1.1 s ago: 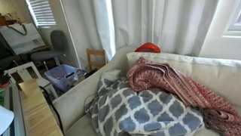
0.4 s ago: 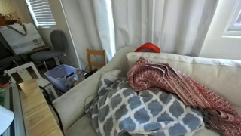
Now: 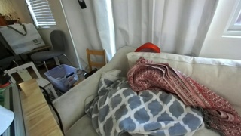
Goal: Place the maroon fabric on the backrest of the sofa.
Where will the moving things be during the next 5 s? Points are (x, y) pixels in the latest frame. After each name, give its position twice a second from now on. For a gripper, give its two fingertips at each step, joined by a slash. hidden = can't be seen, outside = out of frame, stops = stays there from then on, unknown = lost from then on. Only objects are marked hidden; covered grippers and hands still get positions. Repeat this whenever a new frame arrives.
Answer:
maroon patterned fabric: (178, 88) (178, 88) (178, 88) (178, 88) (178, 88) (178, 87) (178, 85) (180, 82) (180, 74) (179, 70) (173, 62)
gripper: (87, 10)/(85, 7) (111, 39)/(111, 32) (122, 51)/(121, 44) (129, 57)/(128, 49) (136, 68)/(135, 60) (143, 69)/(142, 65) (144, 66)/(144, 66) (153, 46)/(152, 45) (154, 20)/(154, 20) (155, 15)/(155, 15) outside

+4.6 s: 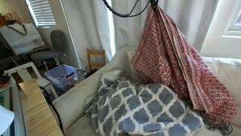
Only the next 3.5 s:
maroon patterned fabric: (178, 69) (171, 60) (164, 52) (157, 51) (150, 50) (144, 52) (145, 66) (145, 66)
gripper: (155, 11)/(155, 10) outside outside outside outside (122, 1)/(117, 0) outside outside

